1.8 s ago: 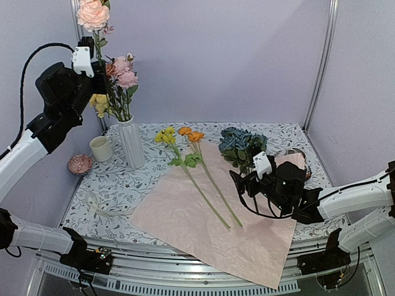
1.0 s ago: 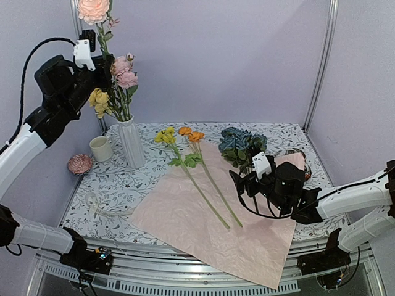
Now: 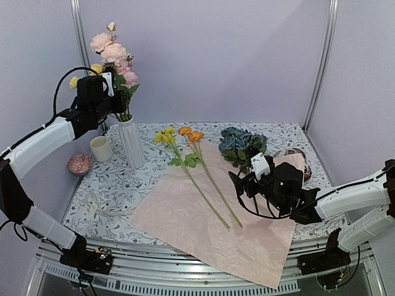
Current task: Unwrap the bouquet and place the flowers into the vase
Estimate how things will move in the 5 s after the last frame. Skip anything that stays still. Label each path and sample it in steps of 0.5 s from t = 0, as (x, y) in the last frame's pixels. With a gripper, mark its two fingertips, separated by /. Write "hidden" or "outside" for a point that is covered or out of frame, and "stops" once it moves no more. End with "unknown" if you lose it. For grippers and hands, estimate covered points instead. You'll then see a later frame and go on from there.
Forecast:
pale pink peony stem: (115, 80) (118, 92) (121, 96) (135, 97) (138, 97) stops
orange poppy stem: (204, 167) (204, 167) (204, 167) (204, 167) (204, 167) (204, 167) (216, 143) (227, 117) (218, 86) (175, 103) (160, 114)
robot's left gripper: (115, 97)/(126, 96) (112, 102)/(131, 100) (111, 117)/(130, 113) (120, 150)/(134, 147) (135, 158)/(144, 155) (137, 156)/(145, 153) (135, 150)/(144, 148) (137, 149)/(146, 148) (159, 145)/(165, 148) (166, 130)/(167, 138) (163, 127)/(162, 136)
robot's right gripper: (229, 173)/(253, 158) (229, 172)/(252, 157) (225, 172)/(246, 158) (216, 174)/(228, 168) (212, 187)/(219, 184) (218, 195)/(224, 193) (222, 181)/(223, 181) (239, 167)/(240, 167) (241, 158)/(241, 157) (213, 177)/(213, 176) (203, 184)/(203, 183)

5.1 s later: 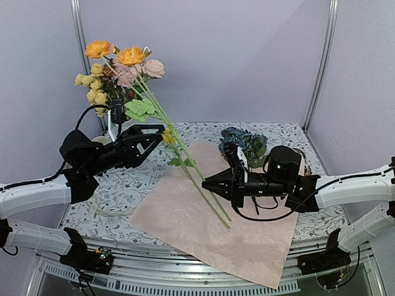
orange poppy stem: (158, 115) (156, 116) (153, 118) (148, 110) (126, 89) (96, 57) (83, 45) (89, 50) (113, 77) (116, 81) (117, 82)
robot's left gripper: (163, 127)/(161, 136) (165, 130)/(164, 135) (170, 135)/(170, 135) (168, 127)/(168, 127) (147, 119)/(147, 120) (109, 79)/(109, 79) (94, 53)/(95, 53) (100, 64)/(101, 64) (110, 92)/(124, 90) (104, 104)/(120, 100) (119, 146)/(130, 141)
robot's right gripper: (203, 185)/(203, 184) (197, 186)/(198, 185) (195, 189)/(196, 185) (203, 181)/(211, 165) (218, 164)/(241, 148) (225, 171)/(249, 157) (225, 169)/(249, 156) (225, 170)/(249, 157) (224, 171)/(248, 158) (221, 174)/(244, 160) (206, 180)/(227, 167)

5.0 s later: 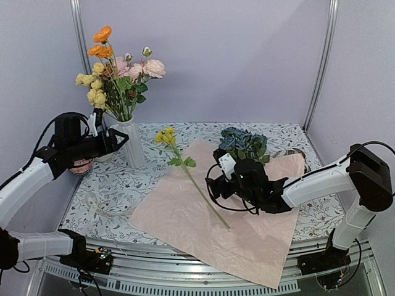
yellow poppy stem: (186, 169) (186, 169) (186, 169) (185, 167) (186, 168) (192, 154) (204, 126) (198, 109) (191, 104) (184, 108) (177, 112)
robot's left gripper: (116, 142)/(128, 137) (142, 163)/(152, 159) (143, 160)/(153, 157) (143, 161)/(154, 157) (143, 161)/(154, 157) (143, 160)/(154, 157) (150, 152)/(162, 150) (158, 144)/(166, 144) (167, 139)/(169, 144) (175, 135)/(177, 142) (174, 133)/(176, 141)
robot's right gripper: (207, 179)/(227, 165) (196, 188)/(208, 182) (196, 195)/(205, 191) (196, 195)/(205, 191) (200, 192)/(201, 191) (206, 178)/(206, 178) (221, 167)/(221, 166) (219, 164)/(220, 163) (213, 167)/(213, 167) (206, 175)/(207, 174) (203, 175)/(204, 175)

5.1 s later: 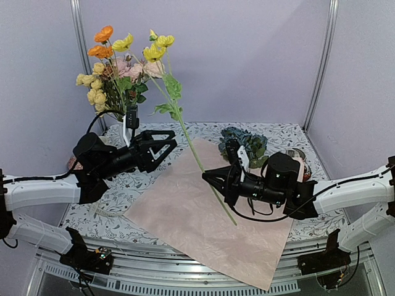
yellow poppy stem: (175, 113) (172, 115) (168, 117) (160, 114) (145, 104) (130, 94) (108, 75) (84, 51) (79, 46) (88, 48) (100, 54)
robot's left gripper: (174, 133)/(176, 142) (175, 133)/(176, 141) (177, 135)/(179, 140) (180, 137)/(180, 137) (173, 135)/(173, 136) (153, 128)/(153, 128) (106, 86)/(107, 86) (92, 62)/(93, 62) (82, 52)/(83, 52) (92, 60)/(93, 60) (105, 74)/(106, 73)
robot's right gripper: (203, 176)/(204, 175) (199, 178)/(200, 178) (198, 180)/(198, 180) (194, 184)/(198, 178) (198, 184)/(213, 165) (228, 162)/(253, 149) (230, 170)/(254, 158) (228, 173)/(252, 160) stops

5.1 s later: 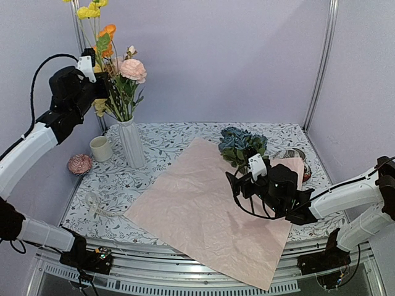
yellow poppy stem: (102, 55) (110, 73) (113, 84) (114, 90) stops
robot's left gripper: (105, 75)/(106, 75) (114, 85)/(115, 85) (120, 102)/(121, 102) (122, 111)/(123, 111) (120, 118)/(129, 116) (108, 120)/(124, 117) (107, 141)/(124, 138) (118, 156)/(132, 153) (118, 159)/(134, 154) stops
robot's right gripper: (227, 173)/(250, 160) (227, 173)/(250, 160) (227, 173)/(250, 160) (226, 174)/(250, 160) (225, 173)/(249, 160) (225, 173)/(249, 160) (228, 171)/(251, 158) (250, 160)/(270, 157) (247, 183)/(257, 182) (248, 195)/(257, 195) (248, 195)/(255, 195)

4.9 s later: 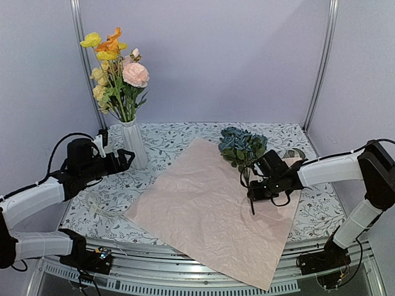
blue rose bunch: (244, 156) (242, 156) (241, 152) (248, 123) (242, 98) (229, 92) (217, 100) (213, 105) (206, 111) (200, 113) (196, 114)
robot's left gripper: (117, 160)/(134, 155) (118, 159)/(134, 155) (118, 159)/(135, 154) (122, 157)/(137, 152) (147, 154)/(155, 154) (167, 153)/(173, 157) (198, 150)/(205, 155) (204, 151)/(211, 156) (208, 153)/(215, 157) (212, 152)/(217, 154) (214, 151)/(216, 152)
robot's right gripper: (249, 195)/(255, 194) (247, 195)/(253, 195) (250, 191)/(252, 190) (256, 169)/(258, 169) (251, 162)/(252, 161) (236, 165)/(237, 165) (233, 170)/(234, 169) (230, 175)/(230, 174) (226, 180)/(227, 179) (222, 181)/(222, 180) (220, 182)/(221, 181)

